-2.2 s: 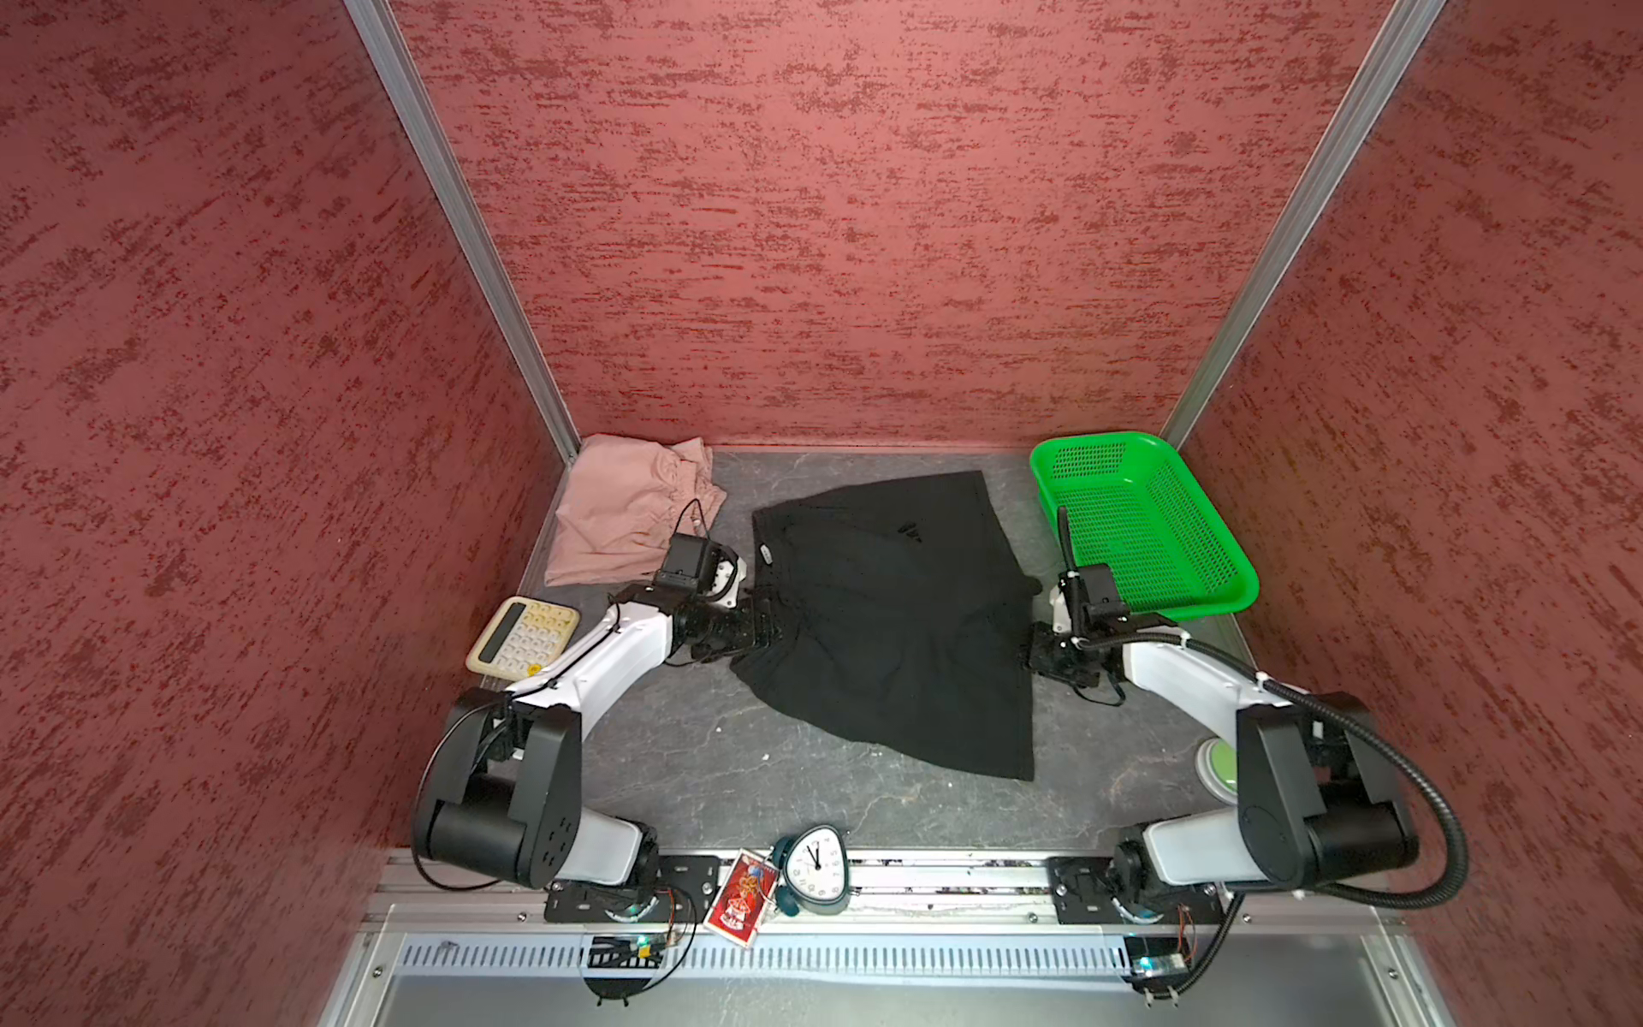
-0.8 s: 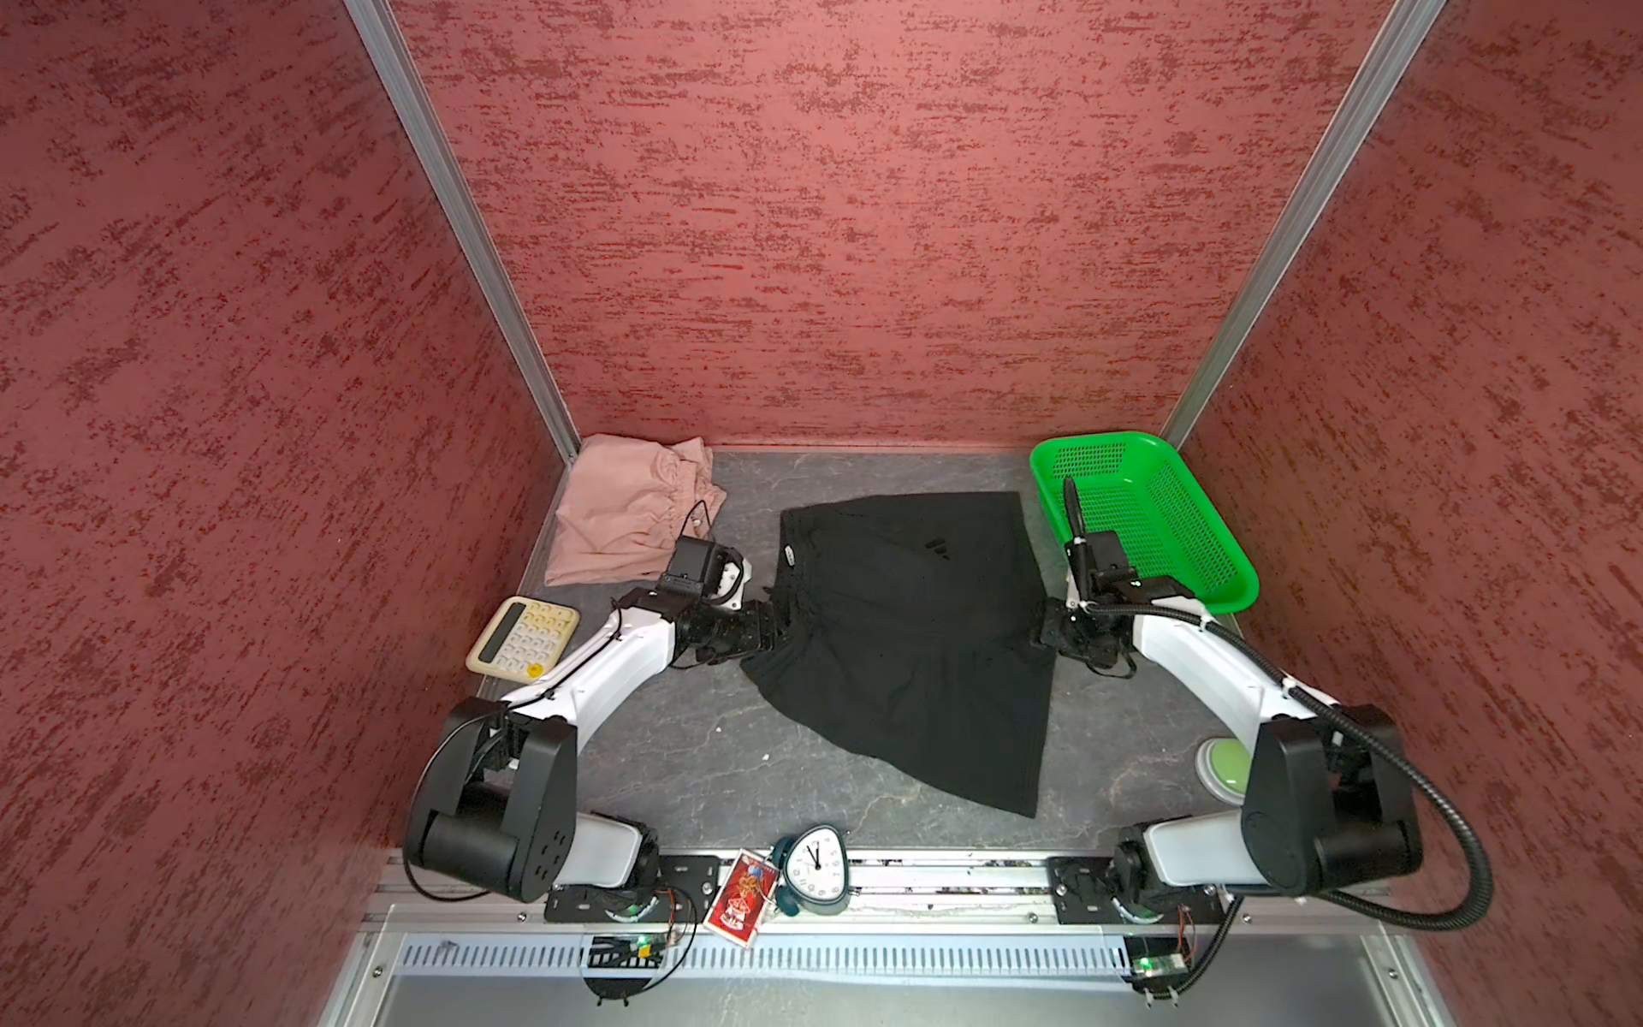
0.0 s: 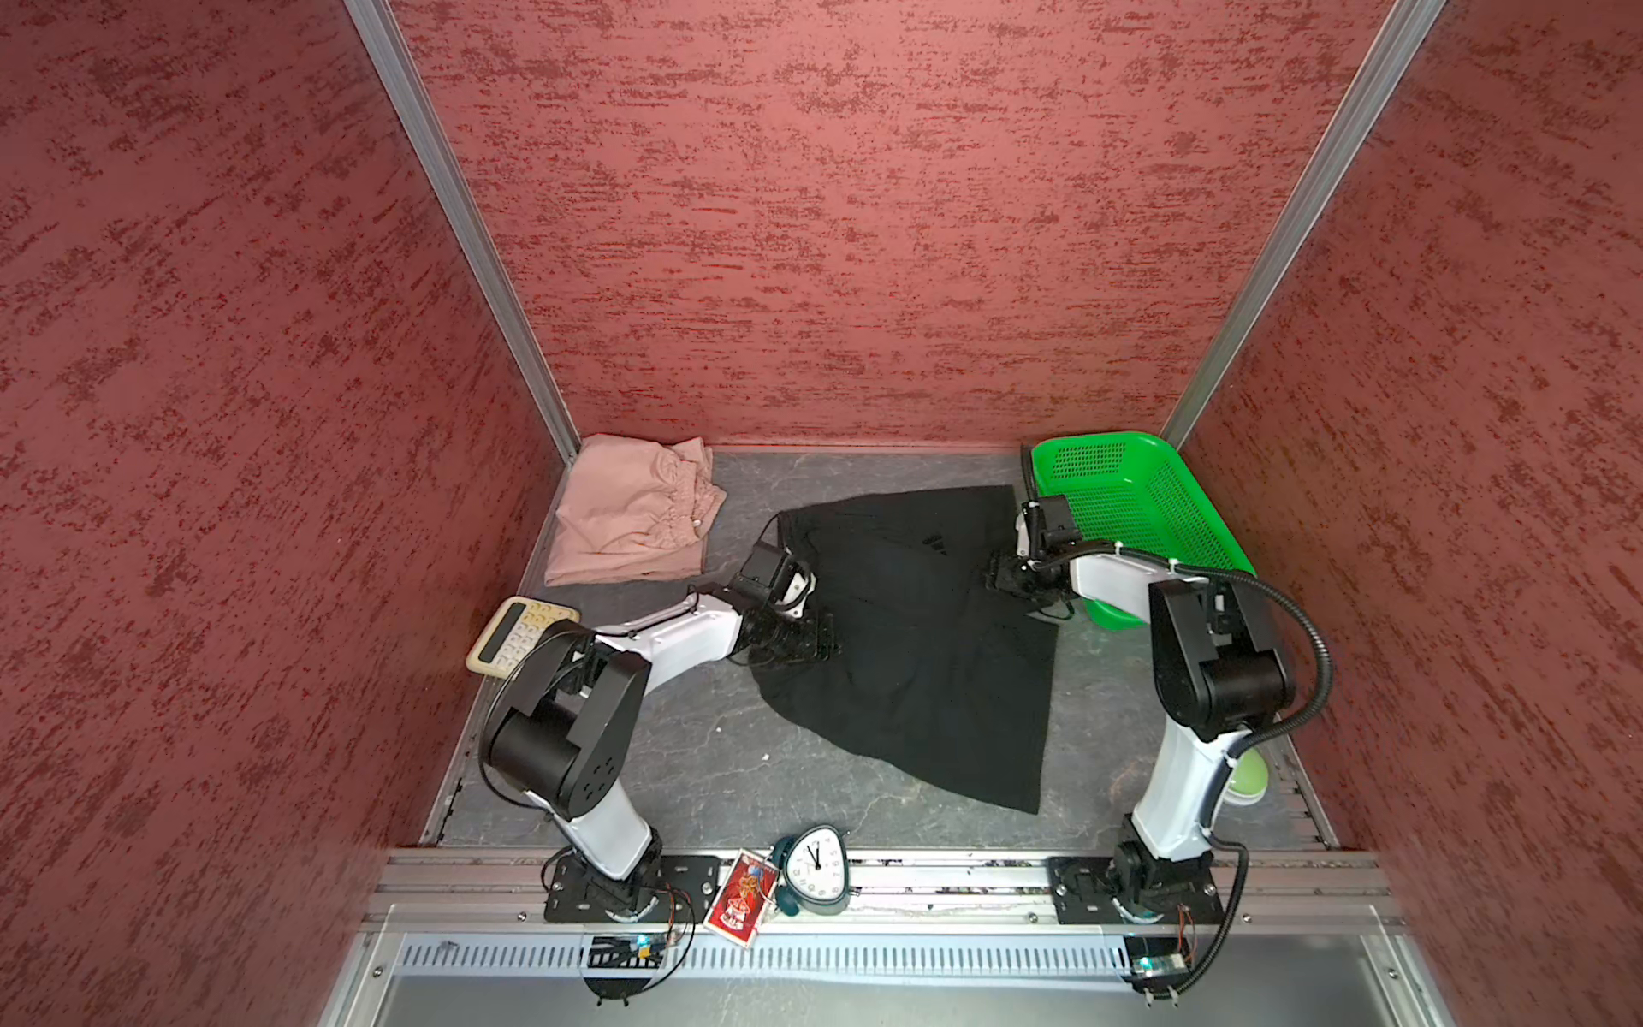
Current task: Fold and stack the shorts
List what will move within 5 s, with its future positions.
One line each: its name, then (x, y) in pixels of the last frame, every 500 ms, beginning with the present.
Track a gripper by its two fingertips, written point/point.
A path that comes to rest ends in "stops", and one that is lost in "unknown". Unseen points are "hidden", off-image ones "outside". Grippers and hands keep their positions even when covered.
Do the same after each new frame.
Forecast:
black shorts: (916, 637) (886, 626) (886, 626) (886, 627) (890, 630) (893, 634) (893, 634) (893, 632) (893, 629) (893, 625) (875, 613)
robot's left gripper: (805, 656)/(842, 650) (724, 665)/(777, 646) (737, 617)/(789, 603) (736, 652)/(788, 635) (734, 677)/(785, 656) (719, 671)/(770, 645) (710, 713)/(755, 675) (718, 725)/(761, 688) (730, 706)/(772, 679) (746, 694)/(767, 683) (743, 670)/(746, 668)
robot's right gripper: (985, 576)/(1020, 585) (978, 552)/(1015, 560) (1009, 586)/(1047, 596) (1007, 613)/(1026, 619) (1035, 608)/(1035, 608) (1004, 634)/(1045, 639) (963, 795)/(1011, 779) (998, 781)/(1020, 776) (999, 766)/(1001, 766) (996, 756)/(997, 756) (1005, 738)/(1006, 738)

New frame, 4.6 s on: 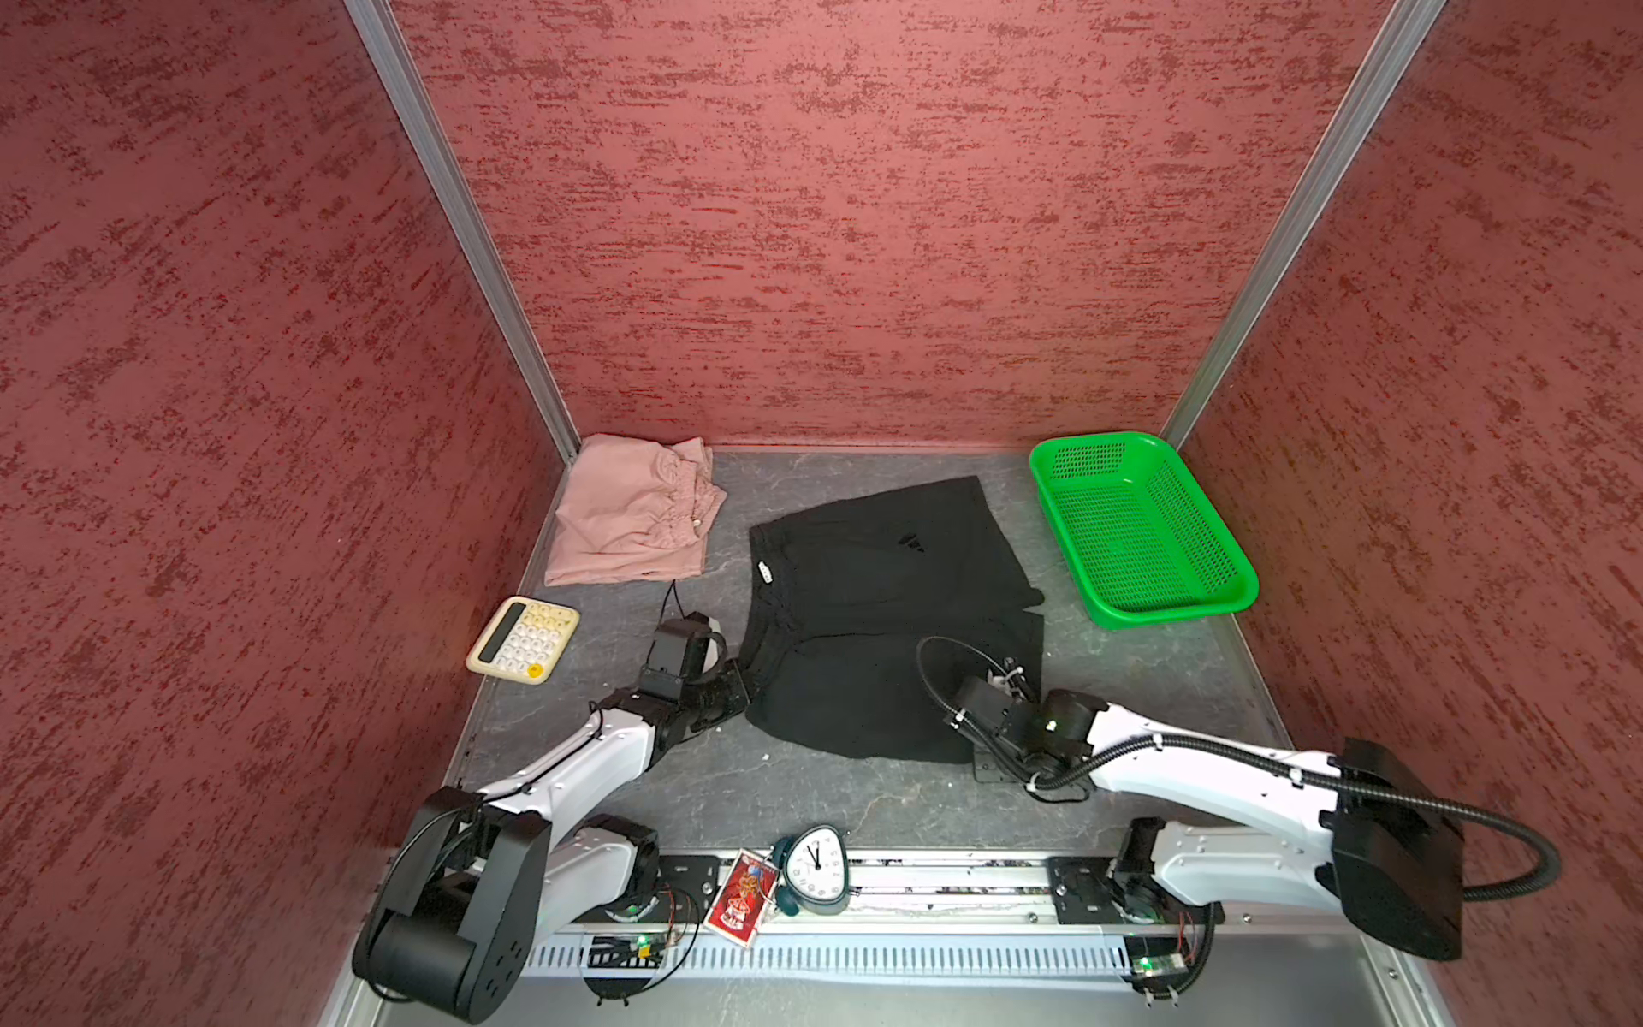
black shorts: (893, 624) (872, 612) (863, 602) (860, 595) (857, 587) (864, 578) (869, 616) (856, 612) (841, 602) (830, 598) (829, 593)
robot's left gripper: (752, 689)/(760, 684) (739, 673)/(743, 671) (722, 646)/(726, 644) (708, 619)/(712, 618) (702, 591)/(706, 589) (702, 595)/(706, 594) (695, 632)/(700, 631) (683, 625)/(687, 623) (680, 593)/(683, 591) (651, 578)/(704, 552) (648, 534)/(700, 507)
robot's right gripper: (996, 754)/(998, 754) (1005, 727)/(1006, 727) (1033, 645)/(1035, 645) (1000, 551)/(1001, 551) (968, 516)/(969, 515) (1015, 538)/(1016, 538) (1041, 558)/(1043, 557) (1000, 542)/(1001, 541) (959, 506)/(960, 505) (927, 507)/(948, 493) (925, 525)/(951, 517)

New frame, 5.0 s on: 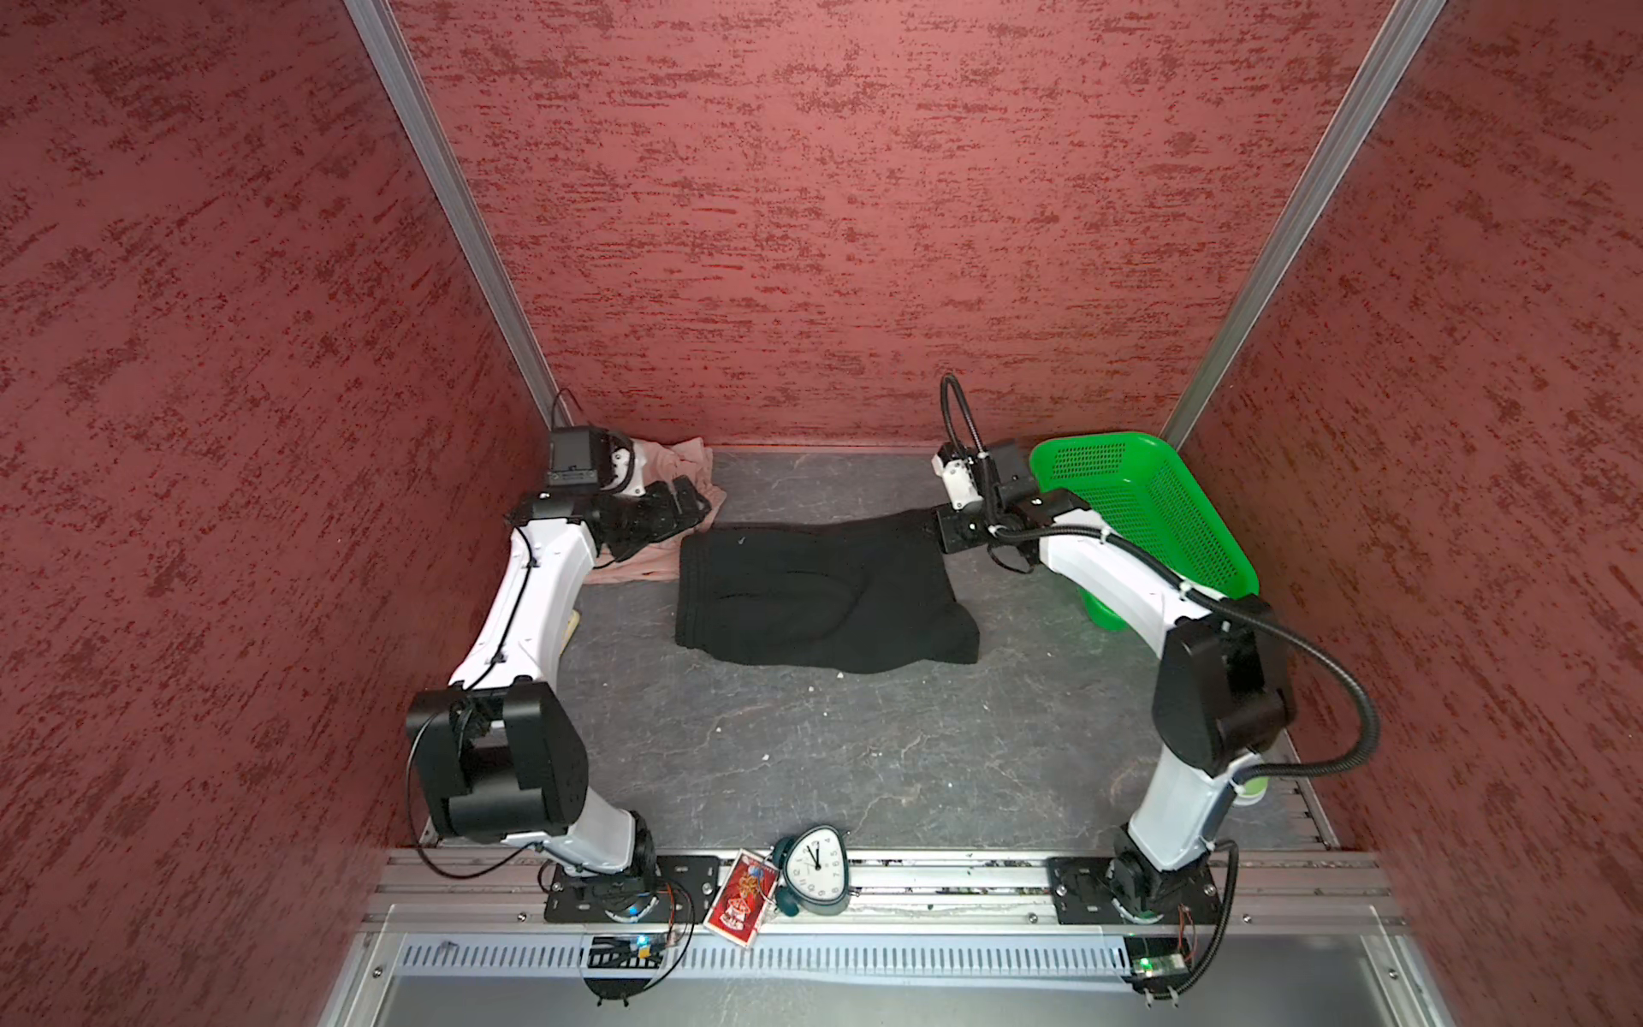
black shorts: (829, 593) (831, 596) (832, 598) (832, 598) (832, 598) (848, 606) (867, 615) (875, 619) (931, 634) (952, 633) (955, 632)
robot's left gripper: (659, 532)/(711, 507) (748, 564)/(793, 548) (737, 564)/(779, 545) (743, 522)/(787, 508) (725, 591)/(773, 573) (749, 601)/(797, 586) (768, 553)/(819, 543) (692, 576)/(745, 556) (695, 580)/(747, 560) (657, 573)/(709, 547) (652, 598)/(702, 568)
robot's right gripper: (928, 529)/(951, 523) (951, 635)/(964, 636) (966, 631)/(998, 635) (910, 518)/(936, 522) (916, 615)/(944, 616) (970, 656)/(1002, 667) (968, 602)/(1005, 605) (914, 647)/(949, 647) (980, 646)/(1021, 654) (840, 700)/(879, 645) (834, 719)/(856, 657)

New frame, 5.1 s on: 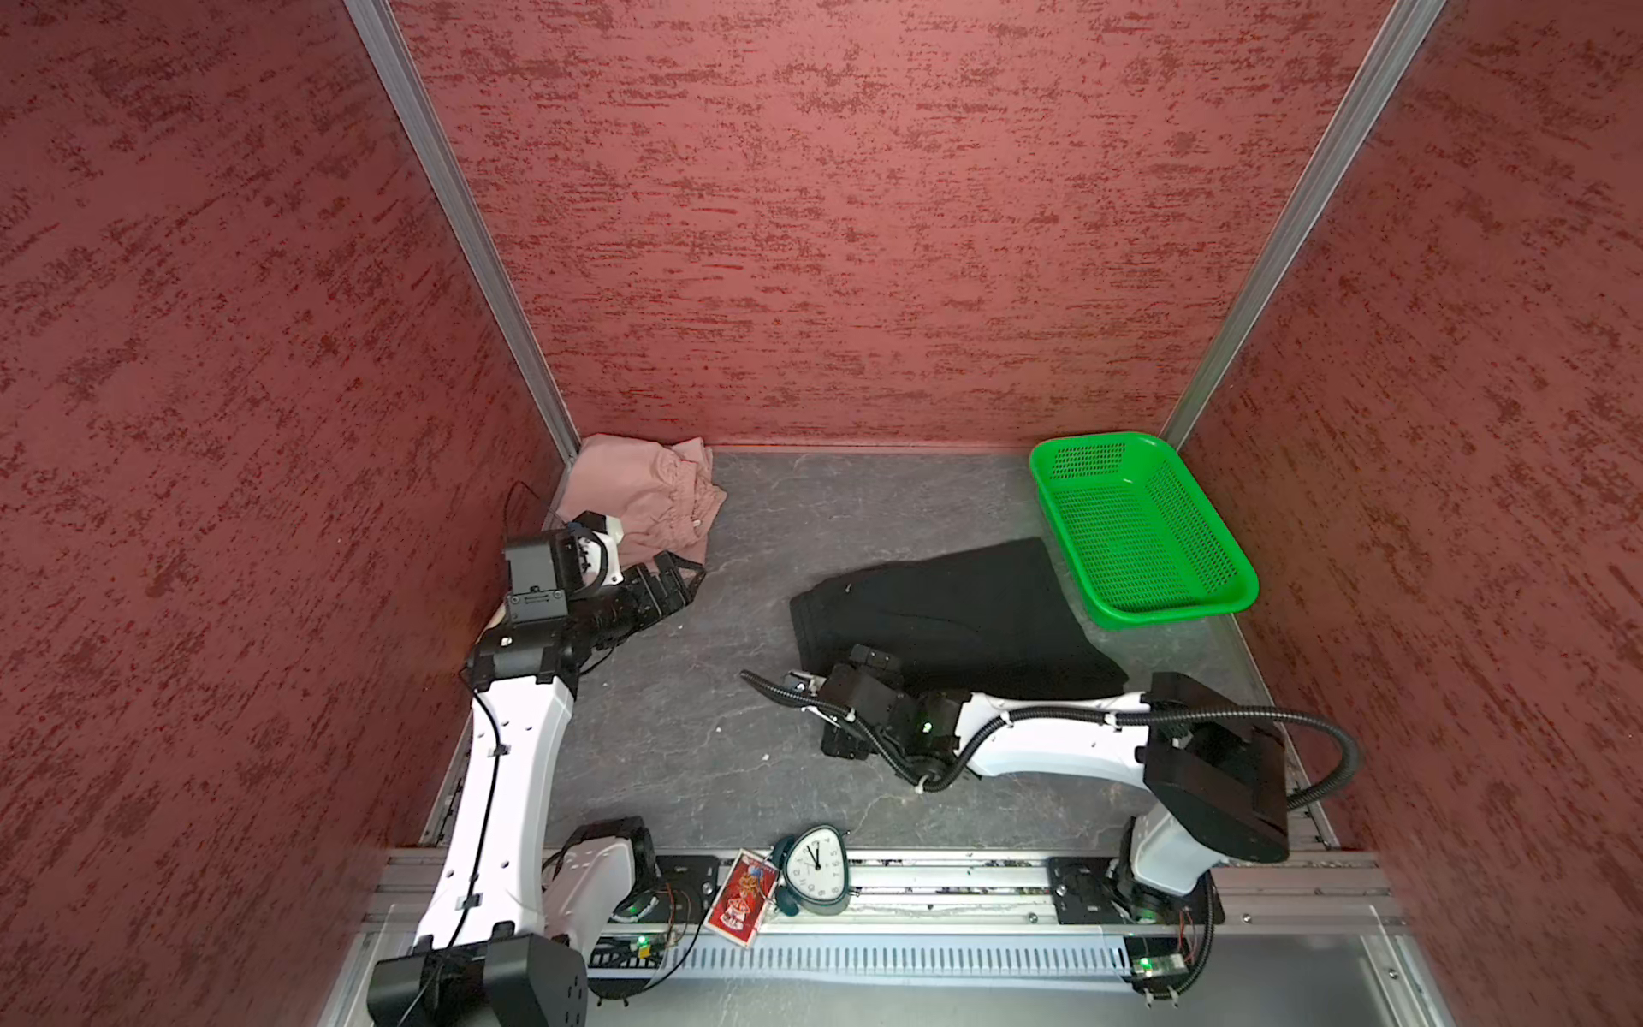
black shorts: (955, 632) (955, 632) (955, 632) (953, 632) (950, 632) (942, 634) (909, 635) (870, 636) (832, 637) stops
robot's left gripper: (652, 600)/(702, 570) (651, 606)/(701, 575) (681, 656)/(723, 619) (773, 677)/(804, 638) (796, 677)/(823, 635) (806, 664)/(833, 626) (811, 643)/(816, 638) (754, 604)/(761, 600) (733, 581)/(741, 578) stops
robot's right gripper: (831, 720)/(851, 657) (816, 723)/(831, 662) (822, 688)/(825, 683) (819, 683)/(823, 678) (815, 680)/(819, 675) (810, 677)/(814, 671) (790, 692)/(819, 651) (853, 623)/(858, 618) (782, 681)/(785, 678) (802, 589)/(804, 588) (781, 575)/(793, 571)

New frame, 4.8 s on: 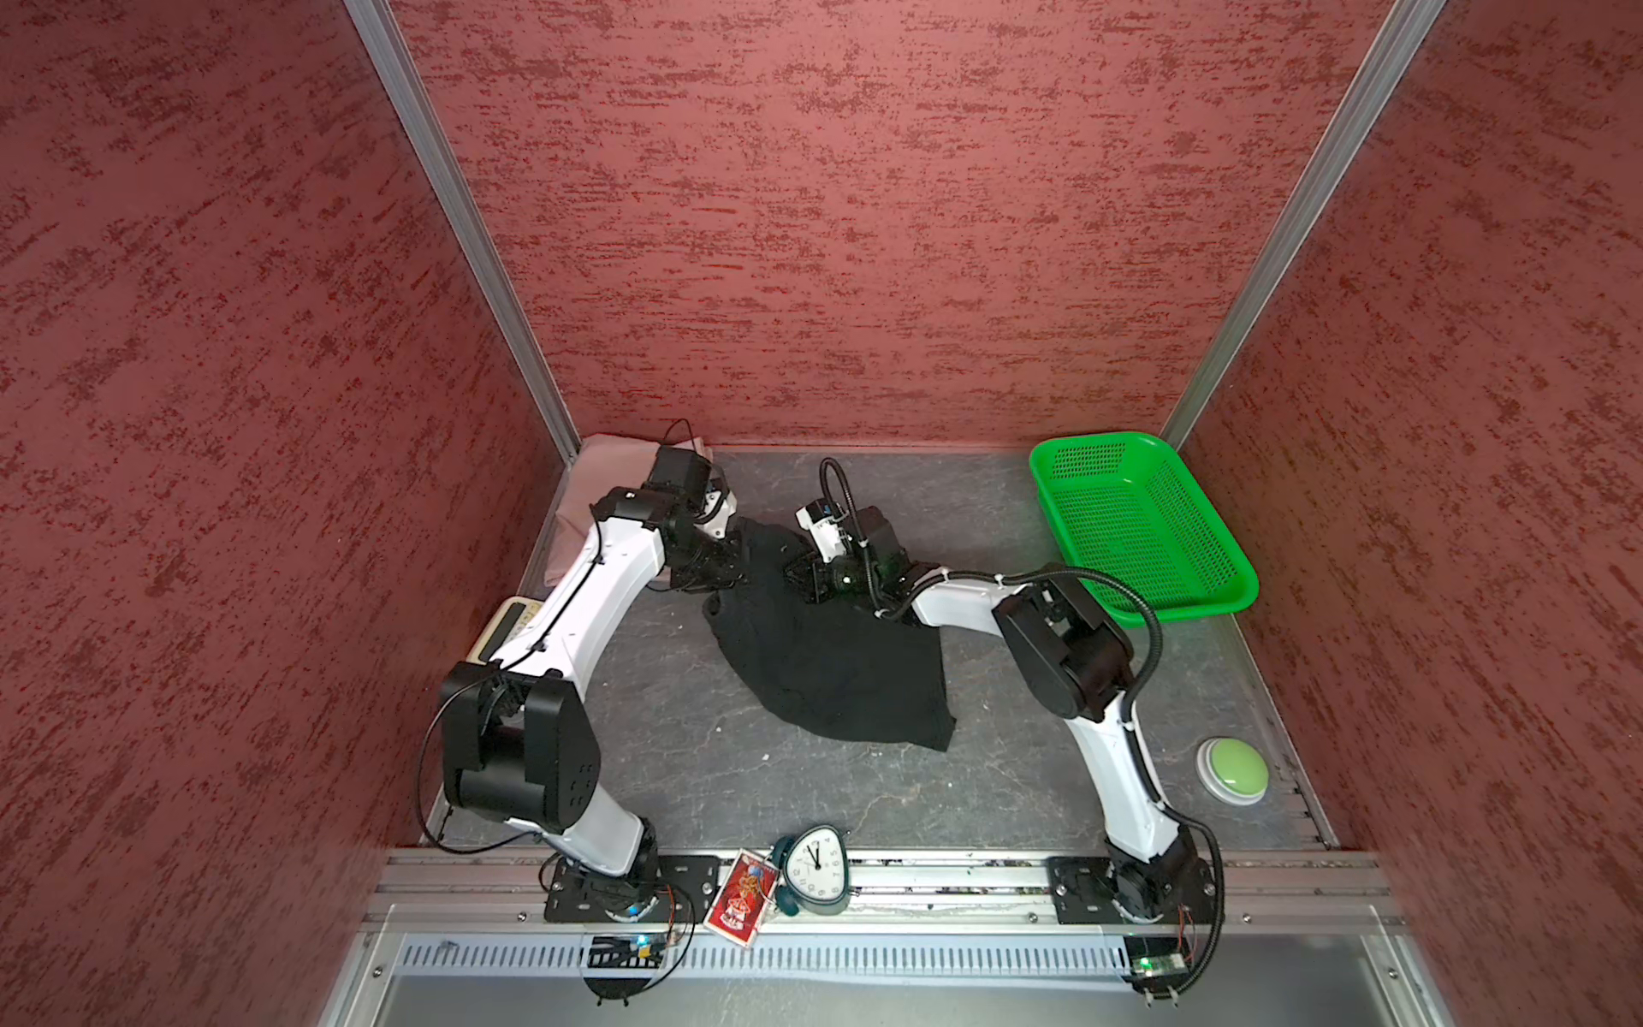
robot's left gripper: (741, 580)/(749, 579) (733, 561)/(741, 560) (750, 567)/(758, 566) (796, 588)/(804, 587) (845, 599)/(860, 595) (840, 559)/(897, 543) (731, 568)/(789, 551) (754, 642)/(805, 625) (767, 655)/(811, 638) (799, 643)/(833, 633) (827, 631)/(829, 630)
robot's right gripper: (786, 569)/(786, 569) (836, 571)/(862, 565) (912, 651)/(929, 649) (908, 650)/(912, 650) (897, 643)/(912, 644) (948, 616)/(974, 616) (857, 626)/(857, 626) (890, 667)/(890, 667) stops

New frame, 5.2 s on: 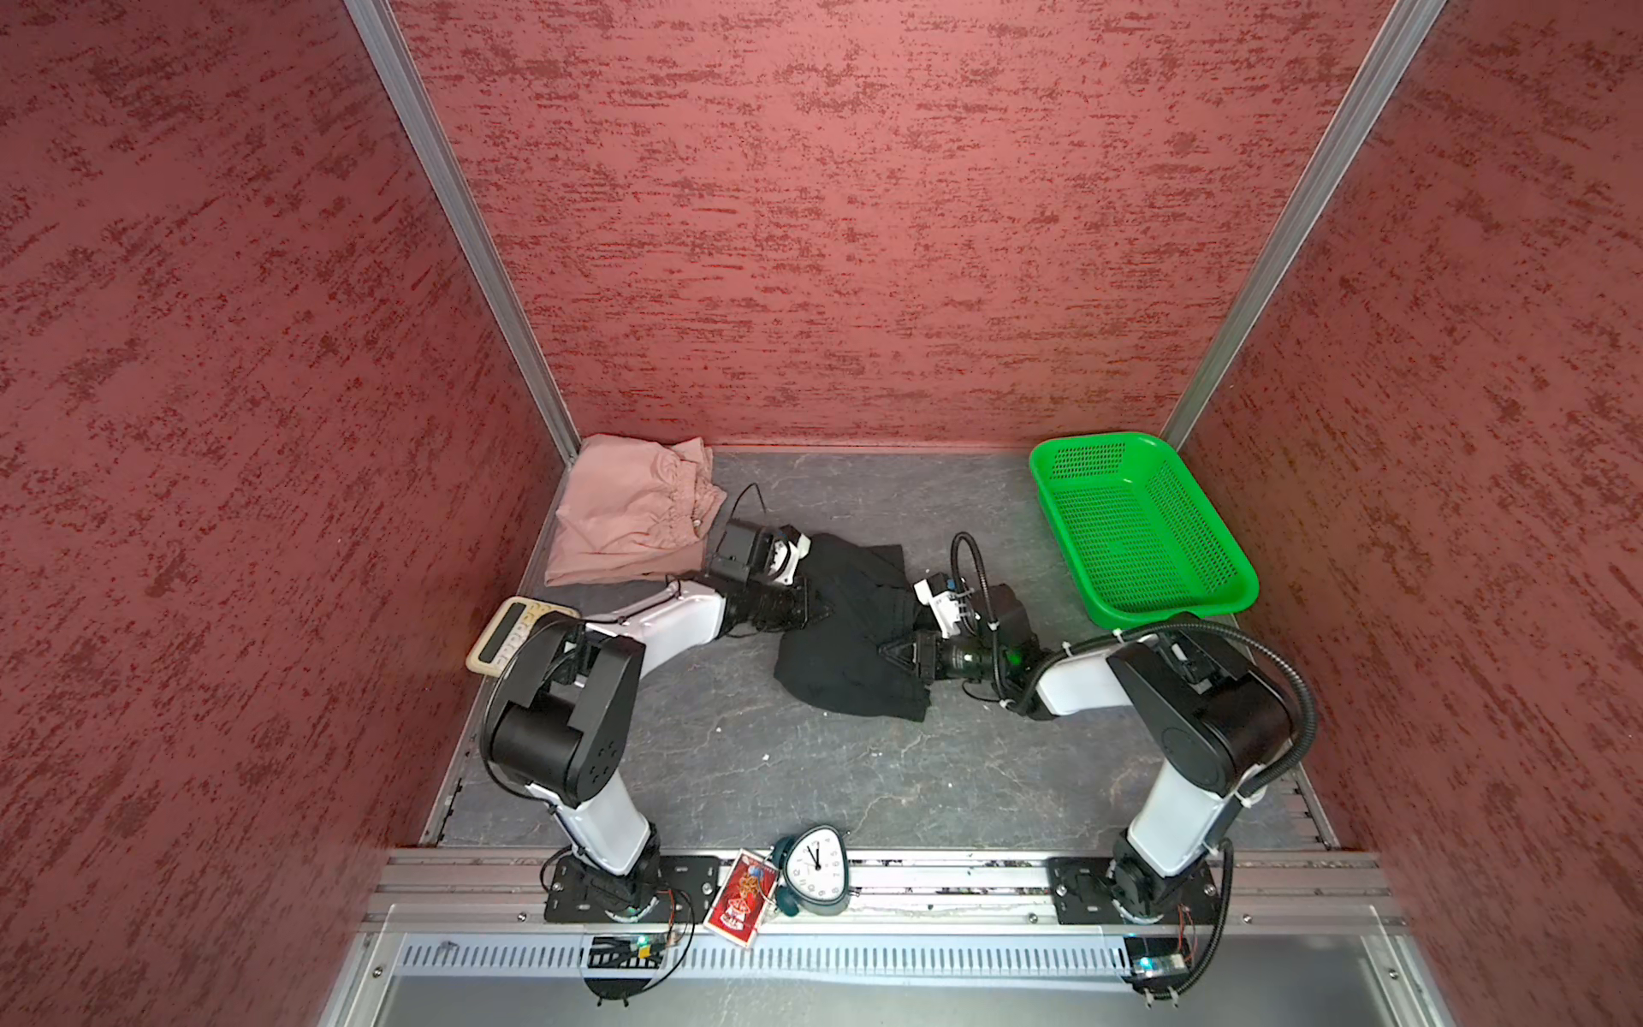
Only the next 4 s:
black shorts: (852, 626) (770, 544) (727, 497) (657, 478) (629, 500) (616, 517) stops
robot's left gripper: (826, 609)/(830, 608) (764, 508)/(770, 507) (733, 445)/(738, 444) (650, 442)/(653, 440) (565, 480)/(600, 460) (567, 444)/(631, 434) (538, 470)/(605, 454) (628, 622)/(689, 607) (636, 581)/(696, 573)
robot's right gripper: (881, 649)/(891, 649) (876, 627)/(888, 626) (879, 624)/(891, 623) (872, 623)/(886, 623) (857, 619)/(876, 620) (876, 577)/(913, 573) (977, 511)/(1031, 514) (1077, 575)/(1138, 594) (1083, 564)/(1144, 579)

